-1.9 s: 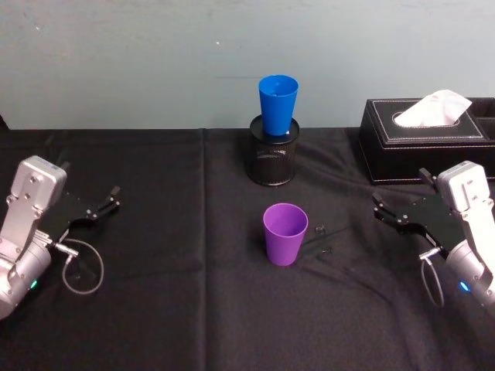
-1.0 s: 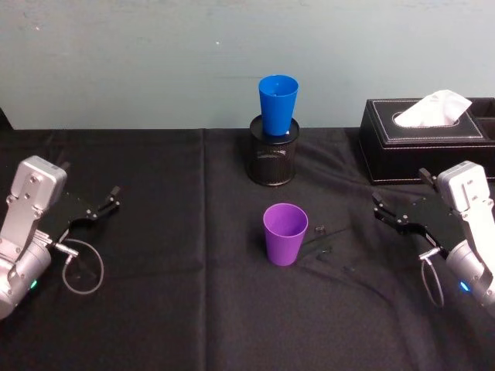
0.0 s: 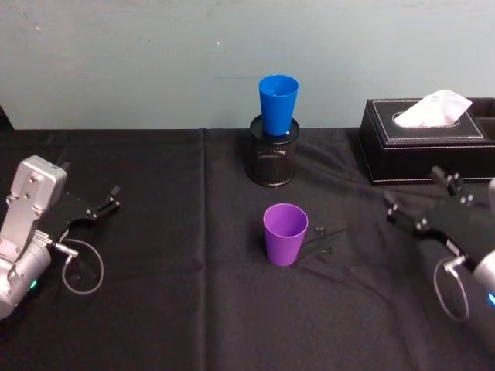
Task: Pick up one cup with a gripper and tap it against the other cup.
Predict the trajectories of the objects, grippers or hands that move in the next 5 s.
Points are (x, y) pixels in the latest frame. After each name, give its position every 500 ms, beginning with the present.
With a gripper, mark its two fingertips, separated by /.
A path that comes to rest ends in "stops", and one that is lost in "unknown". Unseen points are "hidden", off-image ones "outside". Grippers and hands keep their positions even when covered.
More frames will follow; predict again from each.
purple cup: (285, 233) (285, 233) (285, 233) (285, 233) (285, 233) (283, 234) (295, 199) (298, 180) (297, 173) stops
robot's right gripper: (388, 197)/(432, 173) (333, 274)/(364, 238) (292, 250)/(321, 214) (270, 244)/(299, 210) (266, 240)/(295, 207) (268, 236)/(291, 210) (277, 204)/(300, 180) (286, 171)/(309, 147) stops

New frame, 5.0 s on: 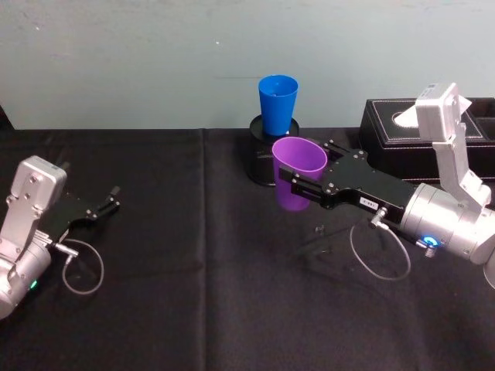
purple cup: (298, 173) (298, 173) (298, 173) (298, 173) (297, 173) (295, 171) (292, 170) (287, 160) (279, 141) (277, 132) (275, 124)
robot's right gripper: (283, 170)/(306, 146) (283, 170)/(306, 146) (283, 170)/(306, 146) (283, 170)/(306, 146) (283, 170)/(306, 146) (283, 170)/(306, 146) (282, 172)/(305, 149) (269, 155)/(293, 135) (263, 133)/(288, 117) (262, 123)/(287, 108) (260, 116)/(286, 102)

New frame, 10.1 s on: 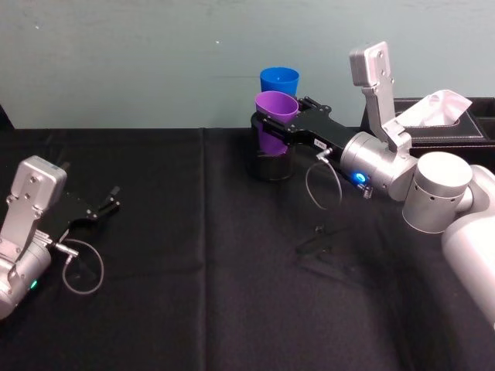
purple cup: (275, 122) (273, 126) (281, 160) (289, 192) (295, 219) (294, 224) (294, 227) stops
robot's right gripper: (261, 113)/(286, 100) (259, 119)/(284, 104) (267, 155)/(291, 136) (274, 190)/(298, 169) (280, 217)/(304, 196) (278, 224)/(302, 203) (278, 225)/(303, 202) (275, 221)/(308, 192) (295, 179)/(335, 156) (339, 176)/(384, 165) (344, 186)/(389, 177)

